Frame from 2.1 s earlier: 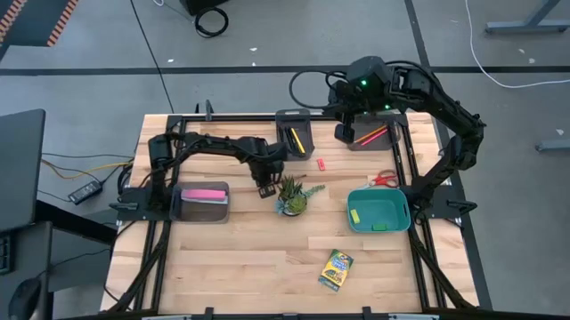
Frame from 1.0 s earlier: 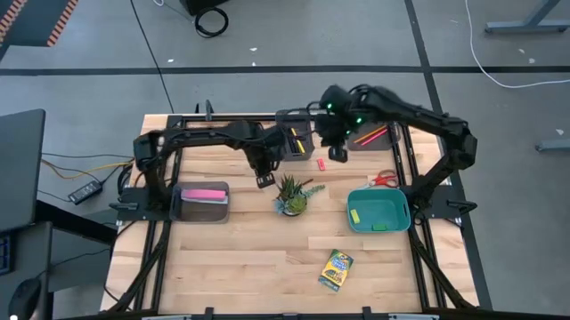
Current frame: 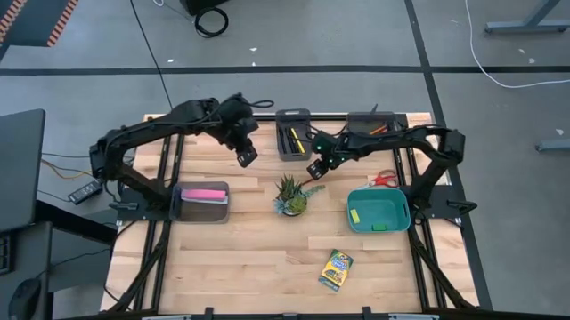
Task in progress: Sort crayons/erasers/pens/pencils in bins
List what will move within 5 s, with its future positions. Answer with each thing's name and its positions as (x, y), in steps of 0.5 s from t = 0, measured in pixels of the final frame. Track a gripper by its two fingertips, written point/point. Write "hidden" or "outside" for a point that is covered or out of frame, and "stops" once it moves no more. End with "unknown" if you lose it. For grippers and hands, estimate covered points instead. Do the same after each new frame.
pink eraser: hidden hidden hidden hidden hidden hidden hidden hidden (369, 196) (373, 212) (371, 212)
robot's left gripper: (255, 151)/(256, 151) (248, 153)/(249, 154) (248, 153)/(249, 154) (248, 153)/(249, 154) (248, 155)/(248, 155) (245, 157)/(246, 157) (245, 156)/(246, 158) (248, 154)/(249, 156) (257, 149)/(258, 149) (262, 145)/(262, 146) (263, 145)/(263, 145)
robot's right gripper: (317, 168)/(323, 164) (316, 168)/(323, 164) (316, 166)/(323, 164) (318, 159)/(325, 156) (316, 162)/(323, 160) (316, 168)/(324, 166) (322, 169)/(324, 168) (337, 170)/(340, 169) (363, 193)/(366, 192) (372, 208)/(379, 204) (352, 197)/(359, 190)

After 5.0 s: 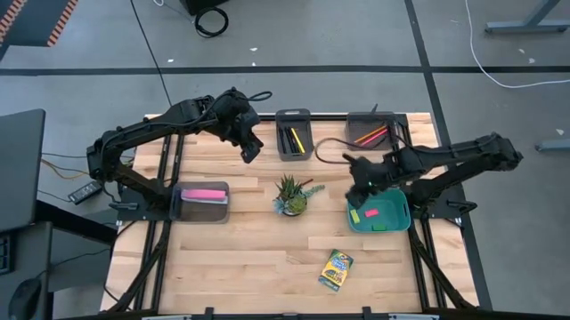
robot's left gripper: (263, 145)/(263, 145) (252, 161)/(252, 162) (256, 175)/(258, 180) (261, 187)/(266, 193) (258, 185)/(263, 191) (246, 175)/(251, 179) stops
robot's right gripper: (352, 197)/(359, 190) (328, 176)/(330, 167) (336, 170)/(338, 161) (323, 183)/(319, 174) (305, 181)/(302, 172) (309, 185)/(306, 178) (308, 182)/(306, 175) (310, 173)/(309, 167) (317, 181)/(319, 177) (317, 179)/(321, 176) (310, 182)/(312, 181)

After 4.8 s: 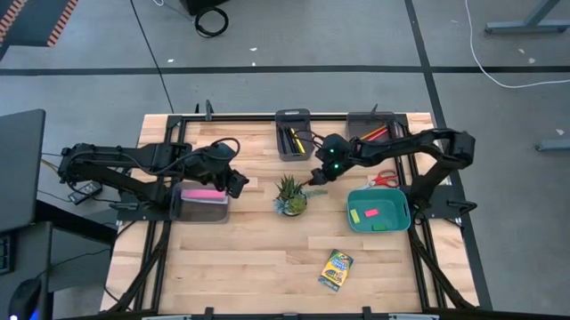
robot's right gripper: (309, 184)/(312, 183) (310, 181)/(311, 180) (310, 178)/(311, 177) (309, 180)/(309, 179) (313, 181)/(314, 181) (309, 173)/(310, 173) (306, 169)/(307, 169) (306, 172)/(307, 172) (301, 167)/(302, 167) (309, 178)/(310, 178) (309, 183)/(309, 181)

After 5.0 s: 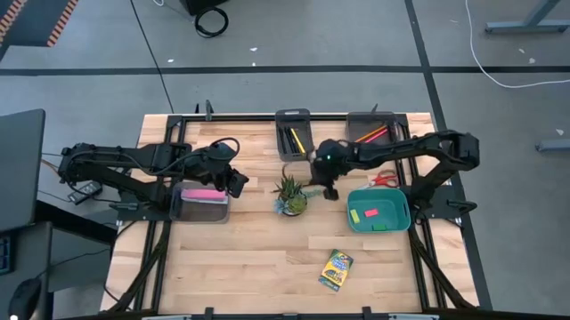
brown pencil: (292, 188) (292, 188) (292, 188) (291, 189) (305, 185) (326, 175) (329, 172) stops
robot's right gripper: (309, 183)/(309, 181) (314, 186)/(313, 178) (311, 187)/(310, 181) (315, 190)/(314, 185) (323, 183)/(323, 183) (353, 172)/(353, 171) (358, 167)/(358, 166) (349, 174)/(349, 168) (341, 170)/(341, 165) stops

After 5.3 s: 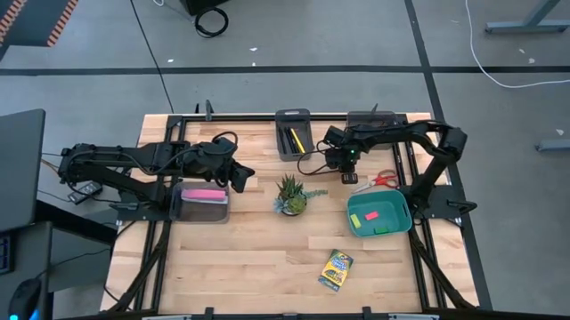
brown pencil: (329, 172) (329, 170) (328, 171) (328, 167) (328, 166) (328, 166) (328, 166) (328, 166) (327, 161) stops
robot's right gripper: (341, 176)/(340, 172) (339, 175)/(339, 173) (339, 172)/(338, 171) (348, 169)/(348, 168) (339, 172)/(338, 167) (335, 166)/(335, 160) (335, 170)/(335, 166) (335, 170)/(335, 168) (333, 164)/(333, 163) (322, 156)/(321, 153) (326, 162)/(325, 156)

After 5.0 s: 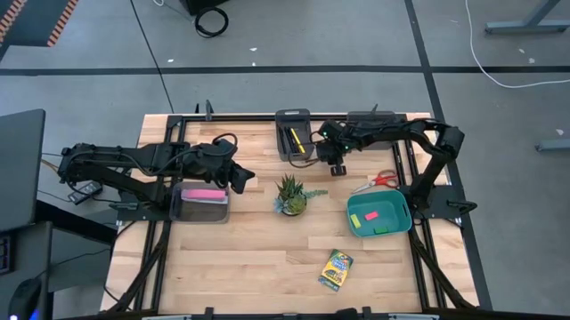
brown pencil: (323, 159) hidden hidden hidden (340, 163) stops
robot's left gripper: (255, 174)/(255, 174) (255, 174)/(255, 174) (255, 172)/(255, 173) (255, 172)/(255, 173) (255, 170)/(255, 170) (260, 151)/(261, 152) (296, 136)/(297, 140) (322, 139)/(324, 148) (319, 144)/(321, 152) (300, 130)/(302, 135) (276, 115)/(277, 118)
robot's right gripper: (326, 162)/(325, 156) (323, 163)/(322, 158) (334, 177)/(332, 171) (343, 178)/(343, 178) (349, 170)/(349, 170) (351, 162)/(351, 162) (354, 141)/(356, 139) (367, 137)/(369, 133) (371, 136)/(373, 132) (343, 150)/(344, 146) (318, 157)/(319, 153)

